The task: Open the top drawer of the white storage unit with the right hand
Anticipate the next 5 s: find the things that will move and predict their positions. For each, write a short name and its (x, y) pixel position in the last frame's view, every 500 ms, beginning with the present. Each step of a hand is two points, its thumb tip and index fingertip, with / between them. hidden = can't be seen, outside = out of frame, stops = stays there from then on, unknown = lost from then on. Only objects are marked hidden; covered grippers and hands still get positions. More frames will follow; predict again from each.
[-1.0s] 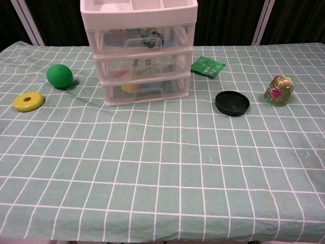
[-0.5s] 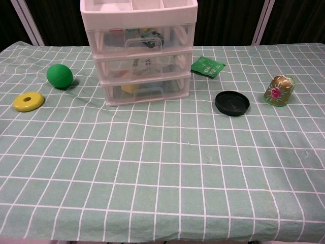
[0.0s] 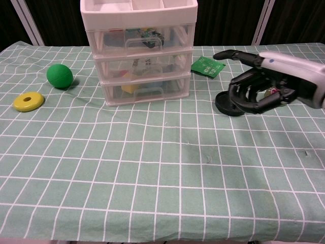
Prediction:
clear plastic top drawer: (141, 34) (141, 34) (139, 33) (135, 34) (135, 40) (135, 41) (135, 41) (135, 41) (136, 51) (140, 61) (143, 65)
green camouflage toy tank: (152, 37) (152, 37) (151, 37) (147, 38) (148, 45) (149, 46) (149, 46) (149, 46) (150, 56) (156, 66) (159, 71)
small red cup: (116, 25) (116, 25) (115, 25) (114, 25) (113, 29) (113, 29) (113, 29) (113, 29) (111, 39) (112, 46) (112, 49)
teal binder clip: (134, 27) (134, 27) (133, 27) (131, 28) (132, 33) (132, 34) (132, 34) (132, 34) (133, 43) (134, 49) (136, 52)
small yellow bell-shaped toy: (148, 24) (148, 24) (147, 24) (145, 24) (146, 28) (147, 28) (147, 28) (147, 28) (148, 37) (151, 44) (152, 46)
right robot hand: (234, 101)/(213, 57) (177, 94)/(155, 52) (146, 84)/(127, 48) (140, 85)/(120, 52) (144, 95)/(119, 63) (156, 93)/(132, 56) (174, 64)/(156, 16) (178, 64)/(162, 31) (181, 69)/(167, 58) (194, 82)/(173, 63) (204, 77)/(168, 46)

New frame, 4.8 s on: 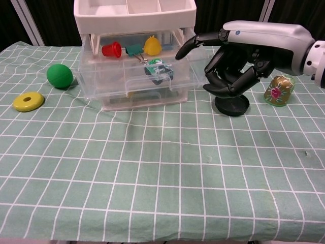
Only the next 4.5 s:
green camouflage toy tank: (159, 71) (159, 71) (159, 71) (159, 71) (157, 71) (152, 58) (172, 13) (265, 94) (211, 147) (201, 149)
right robot hand: (204, 86)/(177, 58) (204, 62)/(155, 29) (191, 56)/(133, 30) (183, 63)/(126, 47) (175, 70)/(133, 62) (163, 63)/(138, 57) (183, 21)/(161, 12) (275, 104)/(252, 101) (221, 153)/(204, 158) (249, 136)/(197, 90)

